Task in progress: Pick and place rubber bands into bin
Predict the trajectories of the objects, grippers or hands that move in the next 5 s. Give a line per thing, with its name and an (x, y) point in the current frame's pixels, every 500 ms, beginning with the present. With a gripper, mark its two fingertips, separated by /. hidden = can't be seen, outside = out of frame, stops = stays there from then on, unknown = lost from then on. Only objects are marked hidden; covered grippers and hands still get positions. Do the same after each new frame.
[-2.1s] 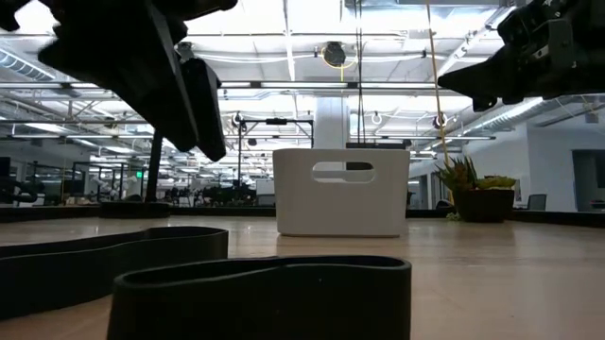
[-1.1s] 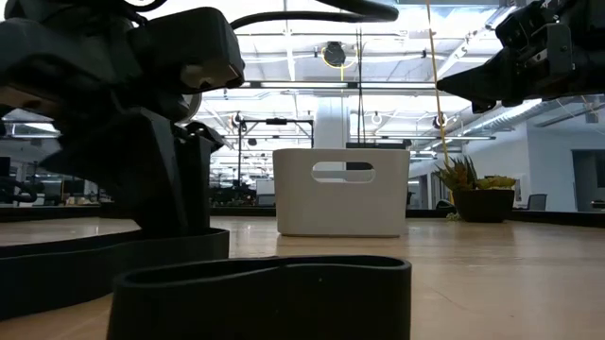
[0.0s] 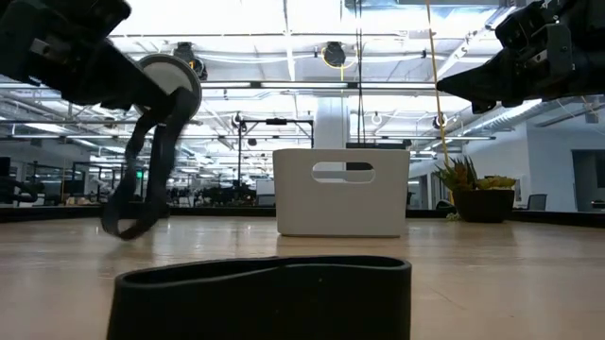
black rubber band: (150, 162) (187, 119) (293, 83) (331, 155) (333, 174) (336, 194) stops
robot's left gripper: (177, 105)/(176, 105) (212, 71)/(211, 71) (306, 44)/(306, 44) (331, 137)/(332, 137) (322, 82)/(330, 75) outside (197, 30)/(197, 30) (176, 67)/(176, 67) (175, 78)/(175, 78) stops
robot's right gripper: (437, 78)/(437, 78) (437, 78)/(437, 78) (437, 79)/(437, 79) (437, 82)/(437, 82) (437, 82)/(437, 82) (437, 85)/(437, 85) (437, 85)/(437, 85) (437, 86)/(437, 86) (449, 88)/(449, 88) (541, 55)/(541, 55) outside

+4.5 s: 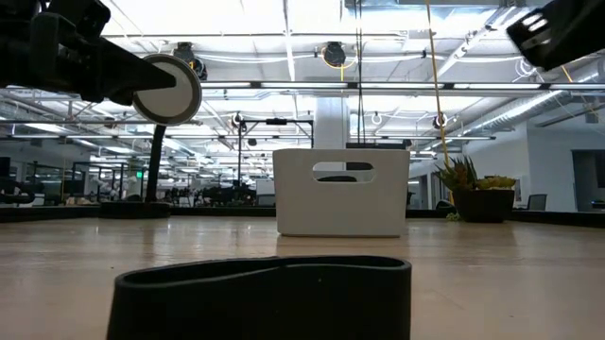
tan rubber band: hidden hidden hidden hidden hidden (558, 82) (475, 93) (404, 124) (353, 155) (353, 170) hidden
robot's right gripper: (541, 55)/(541, 55) outside outside outside outside outside (451, 46)/(451, 46) (378, 13)/(378, 13) (342, 109)/(342, 109) (338, 121)/(337, 124) (355, 67)/(352, 76)

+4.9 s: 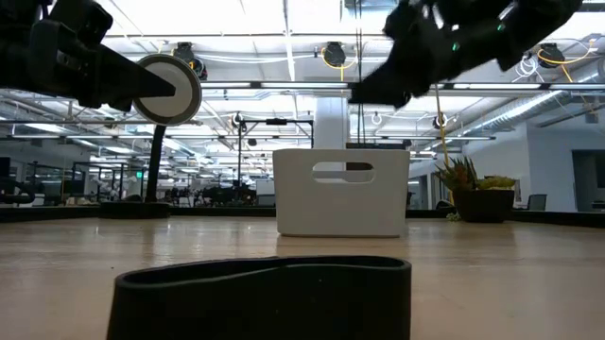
robot's left gripper: (175, 88)/(173, 86) (174, 92)/(172, 91) (174, 92)/(172, 91) (174, 94)/(172, 93) (174, 94)/(172, 93) (180, 98)/(179, 98) (182, 101)/(181, 99) (175, 100)/(173, 96) (192, 35)/(188, 31) (264, 24)/(259, 13) (236, 138)/(163, 72)
robot's right gripper: (346, 90)/(345, 99) (394, 13)/(394, 14) (462, 31)/(462, 31) (466, 50)/(466, 50) (466, 60)/(466, 60) (464, 68)/(464, 68) (463, 65)/(463, 65) (462, 75)/(462, 75) (462, 65)/(462, 65) (462, 70)/(462, 70) (462, 70)/(462, 70)

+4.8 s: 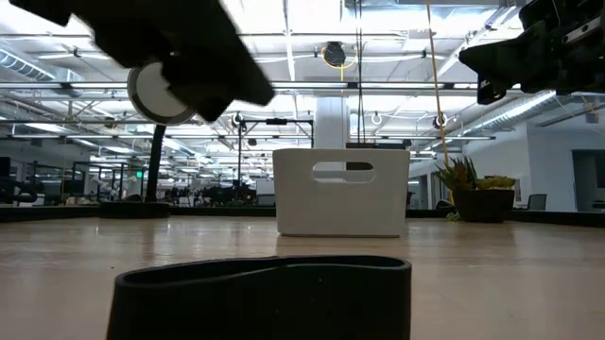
black rubber band: (262, 303) (262, 303) (262, 303) (269, 283) (281, 207) (260, 16) (196, 24) (251, 76) (306, 129) (339, 161) hidden
robot's left gripper: (273, 86)/(238, 40) (280, 131)/(216, 41) (281, 148)/outside (308, 278)/(244, 327) (291, 301)/(288, 305) outside (202, 37)/(201, 37) (269, 85)/(269, 85) (333, 131)/(333, 132) (332, 146)/(334, 147) (299, 32)/(292, 28)
robot's right gripper: (462, 70)/(462, 70) (462, 67)/(462, 67) (462, 64)/(462, 64) (462, 73)/(462, 74) (463, 75)/(462, 76) (463, 79)/(462, 79) (463, 91)/(463, 91) (459, 86)/(458, 86) (458, 77)/(457, 78) (455, 81)/(455, 81) (452, 86)/(451, 87)

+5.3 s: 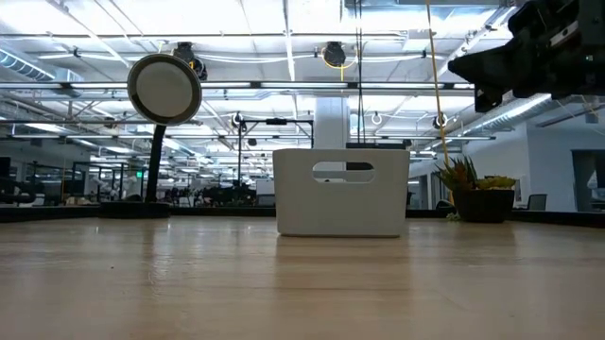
robot's left gripper: outside (163, 6)/(163, 5) (136, 47)/(136, 47) (148, 54)/(148, 54) (149, 58)/(149, 58) (143, 42)/(143, 42) (132, 73)/(132, 73) (135, 91)/(135, 91) stops
robot's right gripper: (451, 80)/(451, 80) (451, 68)/(451, 68) (451, 59)/(451, 59) (453, 57)/(453, 57) (453, 56)/(453, 56) (457, 48)/(457, 48) (454, 64)/(454, 64) (454, 70)/(454, 70) stops

